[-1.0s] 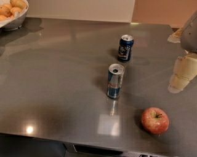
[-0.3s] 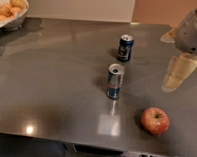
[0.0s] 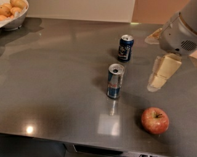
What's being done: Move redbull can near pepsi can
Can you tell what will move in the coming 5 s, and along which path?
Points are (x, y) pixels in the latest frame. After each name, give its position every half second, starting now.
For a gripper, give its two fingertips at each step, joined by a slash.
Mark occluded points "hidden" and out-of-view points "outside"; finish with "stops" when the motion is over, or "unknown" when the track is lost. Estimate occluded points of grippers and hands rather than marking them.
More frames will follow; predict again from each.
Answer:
slim blue and silver Red Bull can: (115, 81) (115, 81) (115, 81) (115, 81) (115, 81) (118, 77) (124, 68) (130, 58) (134, 55) (136, 54) (137, 54)
robot gripper with beige fingers: (151, 89)/(147, 41) (133, 90)/(128, 45) (122, 93)/(117, 50) (116, 92)/(112, 57) (113, 85)/(111, 69) (115, 79)/(114, 64) (120, 68)/(120, 54) (126, 58)/(128, 45) (131, 55)/(133, 42) (133, 54)/(135, 42) (134, 53)/(136, 41)

